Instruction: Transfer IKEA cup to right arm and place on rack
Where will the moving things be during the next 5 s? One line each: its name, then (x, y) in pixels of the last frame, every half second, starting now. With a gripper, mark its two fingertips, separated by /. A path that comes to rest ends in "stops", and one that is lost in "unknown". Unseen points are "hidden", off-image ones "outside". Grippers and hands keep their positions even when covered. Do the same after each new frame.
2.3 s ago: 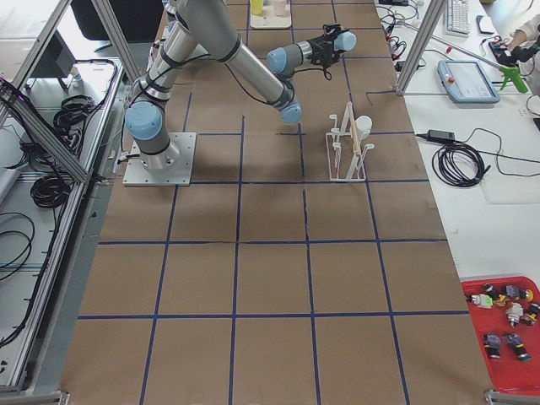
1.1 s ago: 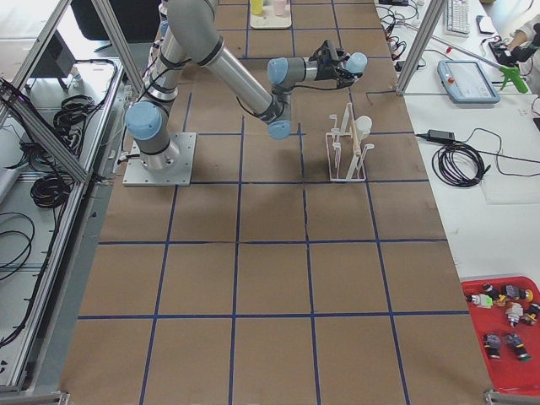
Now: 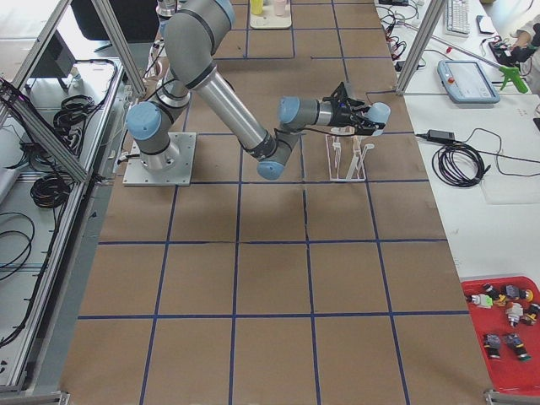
light blue cup: (377, 118) (381, 125) (382, 130) (379, 134) (376, 137) (376, 137) (373, 142) (370, 148) (366, 154) stops
robot's right gripper: (379, 110)/(385, 124) (384, 119)/(390, 133) (386, 123)/(392, 137) (383, 126)/(388, 140) (380, 129)/(386, 144) (379, 130)/(385, 144) (378, 128)/(384, 145) (379, 123)/(386, 143) (383, 112)/(390, 132) (382, 97)/(390, 119) (365, 93)/(369, 117)

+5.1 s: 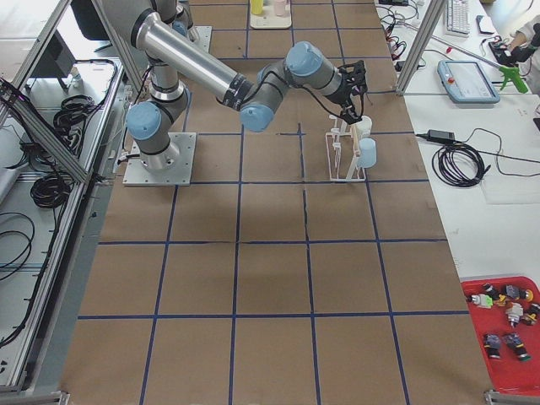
robot's right gripper: (359, 94)/(362, 119) (346, 86)/(347, 109) (317, 68)/(317, 90) (294, 57)/(294, 77) (270, 55)/(270, 74) (265, 64)/(266, 80) (267, 60)/(266, 76) (268, 60)/(268, 76) stops

